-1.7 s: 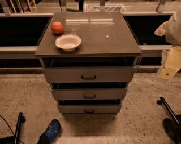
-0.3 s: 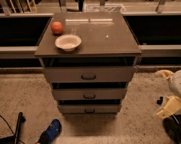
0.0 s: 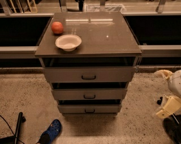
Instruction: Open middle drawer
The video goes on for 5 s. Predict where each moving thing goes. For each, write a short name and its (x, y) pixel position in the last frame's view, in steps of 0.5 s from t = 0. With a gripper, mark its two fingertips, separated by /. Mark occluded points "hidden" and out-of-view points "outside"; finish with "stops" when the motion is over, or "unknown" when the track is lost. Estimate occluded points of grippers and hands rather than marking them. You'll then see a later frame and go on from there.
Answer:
robot gripper: (154, 73)/(155, 115) (142, 80)/(141, 125) (129, 87)/(131, 131) (120, 92)/(124, 134) (119, 92)/(123, 130) (116, 93)/(124, 125) (114, 94)/(122, 124) (111, 93)/(119, 121) (112, 90)/(118, 116) (114, 87)/(117, 112) (114, 87)/(116, 108)

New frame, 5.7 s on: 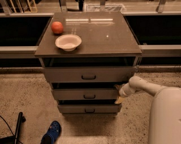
gray drawer with black handle: (89, 92) (89, 92) (89, 94) (89, 95) (89, 96) (89, 97) (89, 97) (89, 97) (89, 97) (89, 98) (89, 100)
robot gripper: (114, 86)/(115, 103) (114, 86)/(114, 103) (113, 89)/(113, 102) (112, 90)/(113, 103) (111, 93)/(113, 105) (109, 93)/(114, 114) (109, 90)/(114, 118) (110, 91)/(115, 117) (110, 93)/(114, 116) (110, 97)/(112, 115) (110, 101)/(112, 113)

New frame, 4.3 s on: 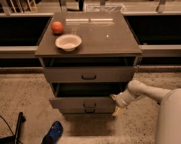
gray drawer with black handle: (89, 97) (89, 99) (89, 101) (89, 102) (89, 102) (89, 102) (89, 102) (89, 102) (89, 103) (89, 106) (89, 107)
robot gripper: (110, 95)/(113, 115) (110, 100)/(112, 113) (109, 104)/(111, 112) (111, 106)/(115, 117) (110, 103)/(117, 119) (109, 97)/(120, 121) (108, 98)/(119, 122) (108, 103)/(115, 122) (109, 108)/(114, 121) (111, 114)/(114, 121) (112, 115)/(114, 121)

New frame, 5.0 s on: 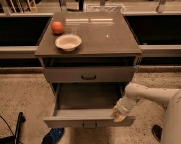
gray drawer with black handle: (89, 107) (89, 106) (89, 106) (89, 106) (89, 106) (89, 106) (89, 107) (89, 108) (89, 109) (89, 110) (89, 112)
robot gripper: (112, 115)/(114, 121) (112, 112)/(114, 115) (110, 102)/(113, 110) (110, 99)/(112, 106) (111, 102)/(112, 103) (109, 108)/(110, 109) (108, 113)/(109, 114) (107, 116)/(108, 117) (106, 117)/(108, 118) stops

